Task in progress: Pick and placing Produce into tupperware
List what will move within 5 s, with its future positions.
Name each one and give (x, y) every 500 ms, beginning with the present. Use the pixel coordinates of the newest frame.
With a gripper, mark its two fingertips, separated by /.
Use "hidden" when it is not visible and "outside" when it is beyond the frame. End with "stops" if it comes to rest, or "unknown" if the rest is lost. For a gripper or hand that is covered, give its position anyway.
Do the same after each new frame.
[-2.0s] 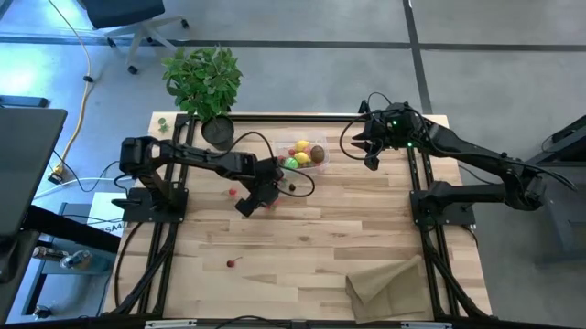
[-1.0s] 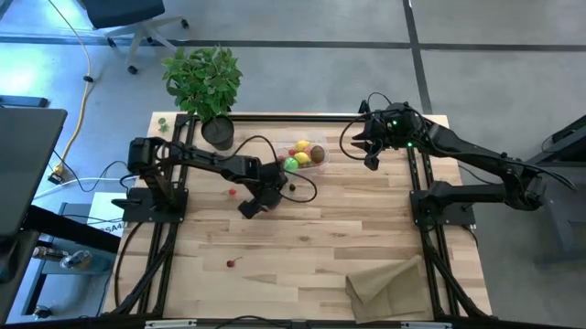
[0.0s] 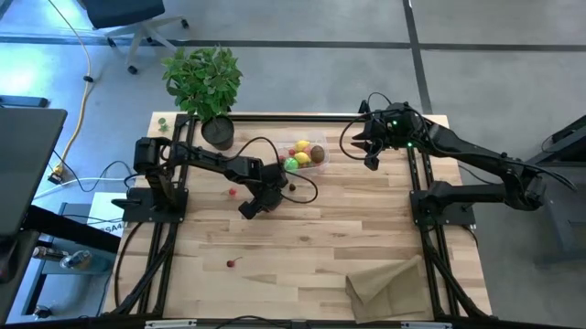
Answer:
robot's left gripper: (276, 205)/(269, 212) (278, 204)/(270, 211) (285, 199)/(278, 206) (312, 154)/(307, 164) (313, 125)/(311, 136) (309, 143)/(307, 152) (303, 145)/(300, 156) (306, 144)/(303, 155) (298, 156)/(293, 167) (279, 176)/(273, 188) (253, 179)/(252, 192)

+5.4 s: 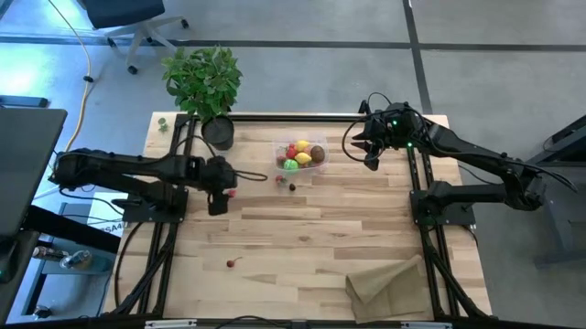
bright red cherry: (232, 192) (232, 192) (232, 192) (232, 192) (232, 192) (232, 192) (232, 192) (249, 179) (284, 136) (299, 137) hidden
robot's left gripper: (232, 184)/(232, 196) (230, 188)/(230, 199) (231, 185)/(231, 196) (233, 188)/(233, 199) (235, 189)/(234, 196) (234, 189)/(234, 195) (234, 189)/(234, 195) (252, 177)/(252, 183) (288, 132)/(288, 140) (302, 137)/(301, 144) (298, 148)/(297, 154)

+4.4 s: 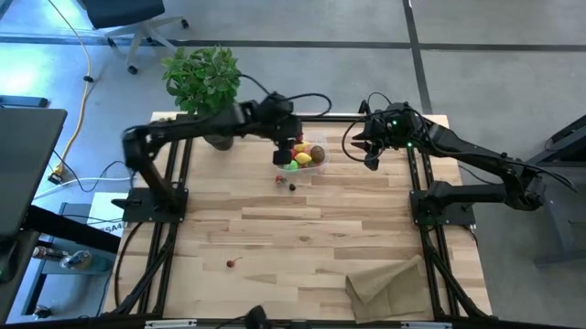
bright red cherry: (299, 137) hidden hidden hidden hidden hidden hidden (291, 146) stops
robot's left gripper: (302, 134)/(302, 140) (298, 147)/(298, 152) (296, 152)/(295, 158) (295, 152)/(294, 159) (299, 143)/(298, 153) (290, 160)/(287, 170) (262, 199)/(260, 209) (234, 229)/(232, 240) (222, 259)/(217, 269) (226, 256)/(223, 267) (228, 259)/(225, 270)

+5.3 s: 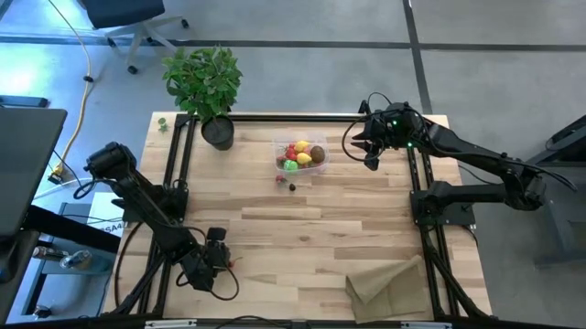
dark red cherry with stem: (231, 263) (231, 263) (231, 263) (231, 263) (231, 263) (231, 263) hidden hidden hidden hidden (315, 166)
robot's left gripper: (228, 260)/(226, 270) (230, 260)/(227, 271) (231, 260)/(229, 271) (232, 258)/(231, 269) (233, 260)/(232, 270) (234, 261)/(232, 271) (233, 263)/(232, 270) (233, 264)/(232, 270) (249, 270)/(248, 276) (304, 238)/(304, 245) (320, 150)/(320, 157)

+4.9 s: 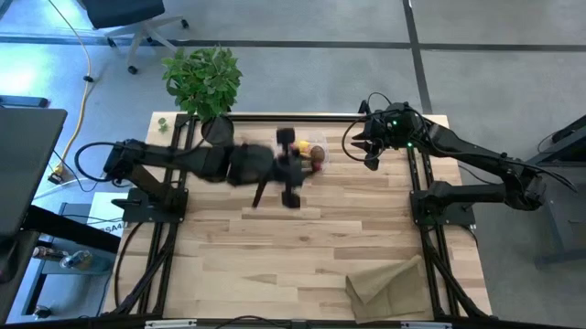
dark red cherry with stem: (315, 166) hidden hidden hidden hidden hidden hidden hidden (293, 151) stops
robot's left gripper: (321, 161)/(322, 168) (315, 146)/(315, 152) (303, 166)/(301, 170) (303, 164)/(302, 169) (302, 157)/(300, 166) (306, 148)/(305, 158) (296, 167)/(294, 174) (278, 187)/(278, 194) (273, 181)/(272, 188) (274, 171)/(274, 177) (276, 179)/(276, 186)

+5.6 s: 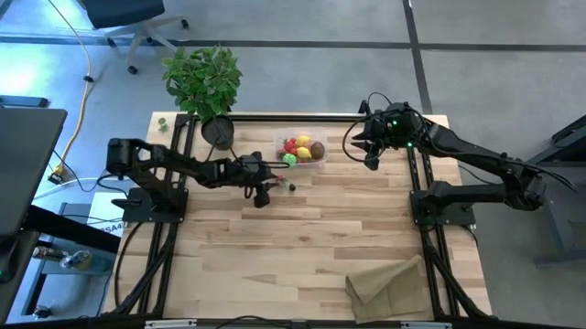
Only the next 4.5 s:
red berry with green leaves: (280, 179) (280, 179) (280, 179) (280, 179) (281, 181) (282, 182) (282, 182) (285, 179) (294, 162) hidden
robot's left gripper: (278, 178)/(278, 184) (277, 172)/(280, 184) (278, 173)/(282, 186) (283, 175)/(286, 187) (283, 178)/(285, 188) (283, 179)/(285, 187) (284, 180)/(285, 187) (288, 178)/(290, 186) (297, 157)/(299, 165) (305, 140)/(306, 148)

